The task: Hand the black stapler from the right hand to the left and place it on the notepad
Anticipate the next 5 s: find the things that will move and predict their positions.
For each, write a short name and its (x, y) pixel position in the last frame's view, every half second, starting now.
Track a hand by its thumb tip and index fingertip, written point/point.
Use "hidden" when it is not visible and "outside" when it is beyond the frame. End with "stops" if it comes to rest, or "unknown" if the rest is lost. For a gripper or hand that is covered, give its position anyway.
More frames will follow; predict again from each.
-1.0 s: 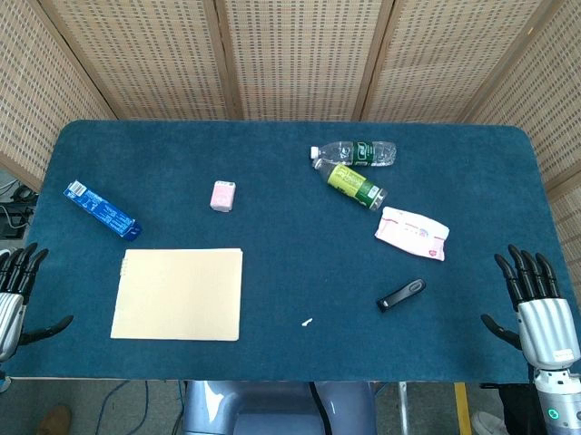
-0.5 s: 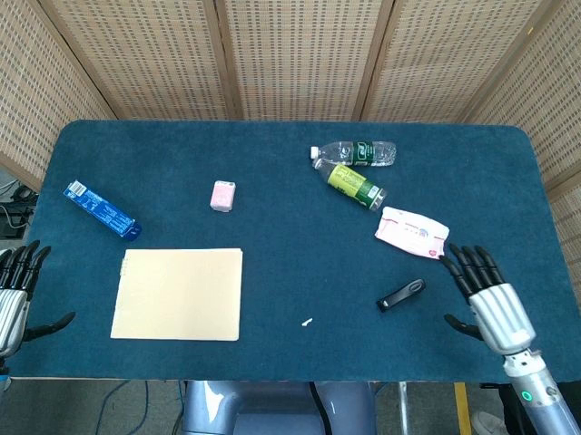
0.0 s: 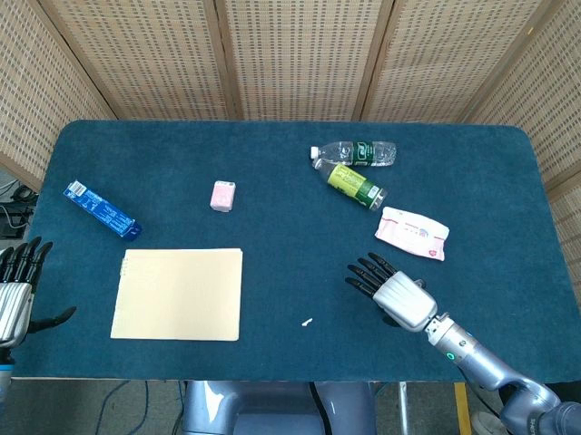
black stapler: (401, 295) (401, 295) (400, 289) (353, 279) (292, 282) (282, 294) (285, 299) stops
left robot hand: (75, 308)/(53, 243) (79, 307)/(57, 242) (79, 307)/(58, 242) (80, 307)/(60, 241) (77, 303)/(55, 238) (75, 301)/(51, 237) (74, 301)/(50, 237) (77, 301)/(54, 236) (116, 298)/(114, 239) (197, 298)/(232, 260) (254, 307)/(298, 291)
right robot hand: (383, 319)/(346, 279) (380, 306)/(358, 284) (381, 302)/(367, 286) (342, 292)/(325, 291) (275, 279)/(266, 287) (264, 290)/(257, 301) (262, 297)/(258, 305) (277, 281)/(271, 288) (372, 264)/(364, 243) (476, 287)/(484, 225) (488, 287)/(503, 225)

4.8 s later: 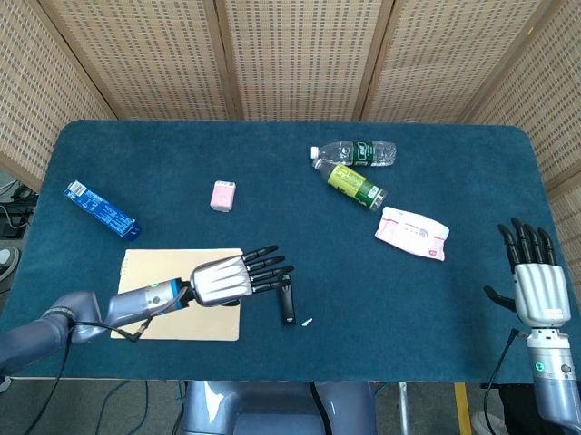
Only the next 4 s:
black stapler: (286, 299) (286, 299) (286, 299) (288, 300) (272, 288) (225, 282) (178, 285) (167, 289) (167, 289)
left robot hand: (240, 303)/(290, 283) (276, 314)/(308, 303) (288, 317)/(313, 311) (287, 315)/(309, 310) (271, 303)/(291, 301) (220, 298)/(244, 291) (168, 303)/(195, 288) (170, 304)/(193, 283) (158, 286)/(179, 233)
right robot hand: (485, 287)/(499, 226) (492, 286)/(508, 223) (496, 285)/(514, 221) (496, 287)/(515, 222) (491, 289)/(508, 224) (483, 293)/(497, 228) (478, 296)/(488, 231) (477, 299)/(486, 234) (480, 302)/(491, 237)

